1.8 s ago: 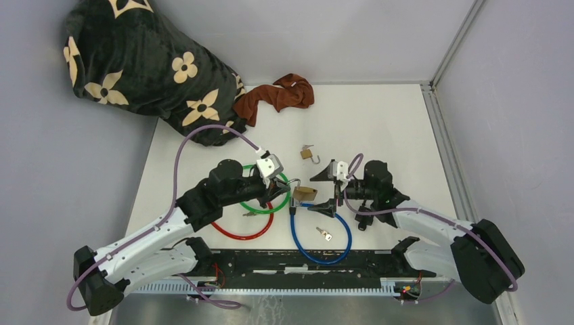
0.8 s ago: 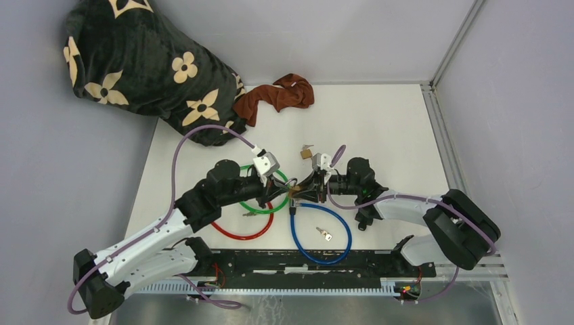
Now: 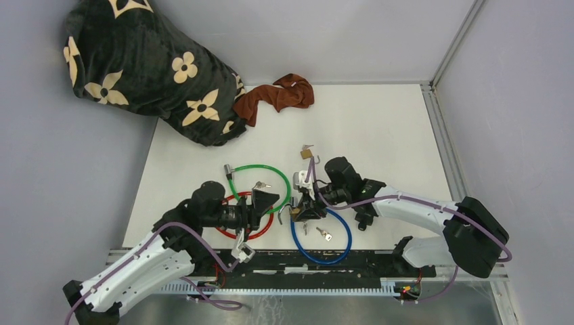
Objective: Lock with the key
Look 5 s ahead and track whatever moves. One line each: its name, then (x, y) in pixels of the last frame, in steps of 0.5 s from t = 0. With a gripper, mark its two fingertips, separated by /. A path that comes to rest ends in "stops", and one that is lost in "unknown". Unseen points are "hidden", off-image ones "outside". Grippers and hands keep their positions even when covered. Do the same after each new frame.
large brass padlock: (292, 212) (289, 214) (284, 212) hidden (298, 211) (300, 214) (300, 214) hidden (296, 213) (289, 199) (307, 182)
silver keys of large brass padlock: (305, 226) (300, 221) hidden hidden (310, 223) (314, 228) (316, 226) (308, 223) hidden (298, 206) (317, 188)
robot's left gripper: (279, 198)/(271, 208) (284, 210)/(279, 213) (277, 211)/(276, 211) (282, 201)/(282, 201) (288, 209)/(288, 210) (290, 207)/(290, 216) (292, 201)/(291, 216) (295, 211)/(295, 212) (293, 212)/(293, 212) (293, 188)/(293, 188) (305, 175)/(305, 175)
robot's right gripper: (296, 216)/(295, 212) (290, 217)/(290, 213) (285, 213)/(284, 209) (285, 206)/(285, 202) (292, 215)/(292, 210) (296, 220)/(296, 215) (296, 219)/(295, 215) (295, 217)/(295, 213) (303, 219)/(303, 199) (315, 209)/(324, 187) (303, 191)/(309, 166)

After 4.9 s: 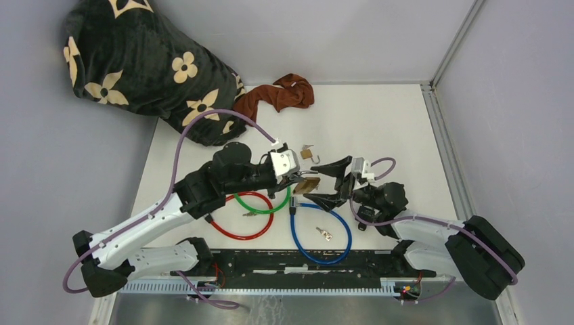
large brass padlock: (306, 183) (317, 177) (317, 183) (317, 179) (314, 184) (311, 187) (308, 189) (306, 190) stops
robot's left gripper: (304, 177)/(304, 177) (313, 171)/(313, 171) (312, 175)/(312, 175) (288, 168)/(294, 183) (283, 172)/(293, 184) (292, 192)/(300, 199) (295, 195)/(295, 195) (290, 194)/(290, 194) stops
robot's right gripper: (304, 193)/(311, 169) (302, 191)/(304, 171) (306, 189)/(306, 183) (313, 183)/(314, 178) (320, 183)/(321, 178) (314, 189)/(314, 183) (306, 191)/(306, 186) (302, 197)/(301, 191) (302, 199)/(300, 193) stops

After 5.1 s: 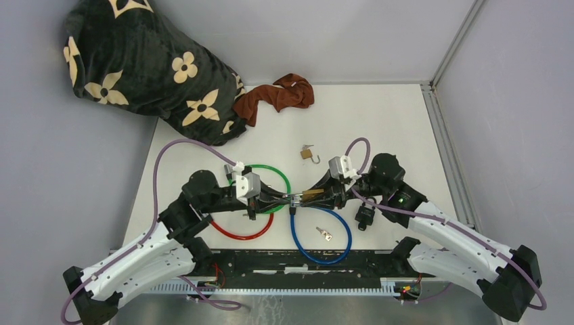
large brass padlock: (307, 194) (306, 188) (305, 185) (302, 181) (300, 176) (302, 173) (303, 171) (304, 170) (302, 178) (293, 210) (284, 209)
robot's left gripper: (291, 197)/(291, 197) (293, 191)/(293, 191) (292, 185)/(292, 185) (292, 184)/(292, 184) (290, 178)/(290, 178) (294, 177)/(294, 177) (297, 178)/(297, 178) (299, 173)/(299, 173) (295, 174)/(295, 174) (285, 208)/(285, 208) (275, 205)/(275, 205)
robot's right gripper: (301, 203)/(300, 197) (299, 196)/(299, 190) (296, 193)/(296, 187) (293, 190)/(293, 184) (289, 185)/(288, 179) (288, 183)/(287, 178) (290, 184)/(289, 178) (289, 180)/(289, 173) (290, 185)/(290, 179) (300, 228)/(298, 215) (307, 228)/(307, 214)

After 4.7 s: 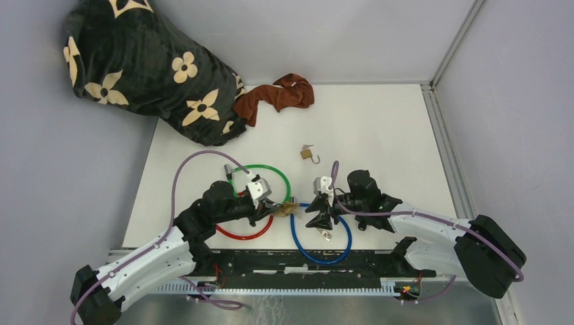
large brass padlock: (285, 209) (283, 209) (281, 208) (281, 207) (281, 207) (281, 208) (283, 197) (281, 200) (295, 197) (312, 185) (316, 189)
silver keys of large brass padlock: (299, 213) (297, 210) (295, 208) (294, 209) (294, 210) (295, 211) (303, 216) (308, 206) (325, 178) (340, 175) (340, 197)
robot's left gripper: (279, 207)/(279, 207) (275, 206)/(275, 206) (276, 205)/(276, 205) (276, 204)/(276, 204) (276, 205)/(276, 205) (276, 205)/(276, 205) (277, 196)/(277, 196) (272, 196)/(272, 196) (284, 182)/(284, 182) (314, 184)/(314, 184) (317, 191)/(315, 205)
robot's right gripper: (305, 225)/(305, 212) (301, 223)/(302, 206) (290, 212)/(290, 204) (288, 215)/(287, 205) (288, 214)/(288, 209) (289, 213)/(289, 211) (302, 217)/(302, 217) (306, 206)/(306, 206) (321, 177)/(321, 177) (343, 174)/(343, 174) (340, 193)/(342, 192)

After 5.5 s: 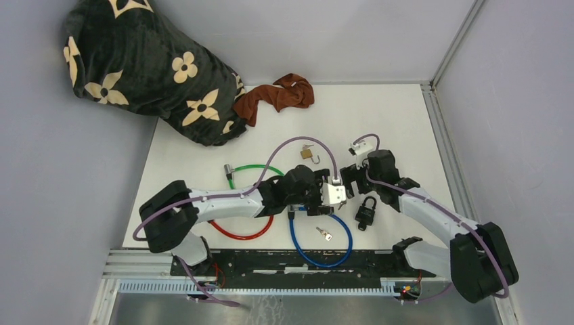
black padlock: (365, 214) (365, 214) (365, 214) (364, 215) (362, 215) (349, 215) (334, 217) (328, 219) (326, 221) stops
robot's left gripper: (327, 182)/(330, 205) (285, 179)/(300, 196) (258, 182)/(274, 189) (252, 177)/(267, 182) (250, 174)/(265, 179) (262, 183)/(273, 190) (296, 200)/(293, 219) (313, 207)/(304, 220) (316, 212)/(312, 217) (315, 213)/(315, 213) (311, 212)/(311, 212)
robot's right gripper: (344, 187)/(365, 177) (354, 204)/(378, 196) (351, 215)/(375, 208) (354, 212)/(373, 209) (353, 210)/(365, 207) (340, 216)/(349, 207) (323, 218)/(328, 207) (319, 222)/(322, 211) (317, 224)/(319, 213) (317, 227)/(320, 209) (318, 224)/(325, 202)

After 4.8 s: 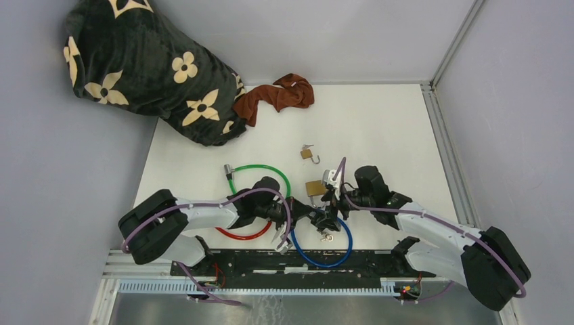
black padlock: (324, 221) (323, 222) (321, 223) (320, 219) (319, 216) (318, 213) (317, 210) (308, 200) (298, 184) (287, 191) (288, 193)
robot's left gripper: (311, 212)/(311, 212) (309, 213)/(309, 213) (309, 213)/(309, 213) (309, 214)/(309, 214) (308, 196)/(299, 213) (304, 194)/(308, 208) (305, 206)/(306, 207) (303, 200)/(303, 200) (285, 185)/(285, 185) (275, 192)/(275, 192) (276, 196)/(276, 196)
robot's right gripper: (317, 223)/(321, 200) (317, 225)/(325, 203) (314, 229)/(318, 213) (314, 220)/(315, 217) (317, 219)/(318, 214) (315, 215)/(315, 210) (311, 211)/(312, 205) (311, 209)/(314, 184) (306, 200)/(307, 169) (293, 206)/(291, 182) (284, 199)/(283, 190)

